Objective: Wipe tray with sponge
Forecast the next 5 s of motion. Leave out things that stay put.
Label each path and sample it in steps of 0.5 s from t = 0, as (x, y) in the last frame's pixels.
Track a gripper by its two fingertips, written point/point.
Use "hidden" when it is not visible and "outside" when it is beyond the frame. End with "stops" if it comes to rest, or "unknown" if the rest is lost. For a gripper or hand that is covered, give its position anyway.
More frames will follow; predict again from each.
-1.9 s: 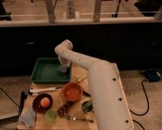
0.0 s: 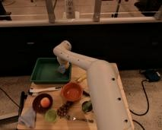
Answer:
blue sponge: (62, 69) (61, 69) (61, 69) (61, 70) (60, 71) (58, 71) (55, 71) (52, 75) (57, 77) (59, 75) (55, 75)
robot's right gripper: (63, 67)/(62, 66) (63, 67)/(62, 66) (63, 67)/(62, 66) (63, 67)/(62, 66) (61, 69)/(60, 68) (62, 68)/(61, 68) (55, 69)/(54, 68) (52, 74)/(51, 74) (57, 76)/(56, 75) (60, 73)/(59, 72) (56, 72)/(55, 71)

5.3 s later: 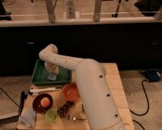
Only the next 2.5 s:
blue sponge: (52, 76) (55, 78) (59, 77) (58, 74) (54, 75) (54, 78)
robot's right gripper: (53, 74)/(52, 74) (56, 77)/(55, 77) (61, 75)/(61, 74) (60, 71)/(59, 70) (53, 73)/(52, 72) (56, 77)/(55, 77)

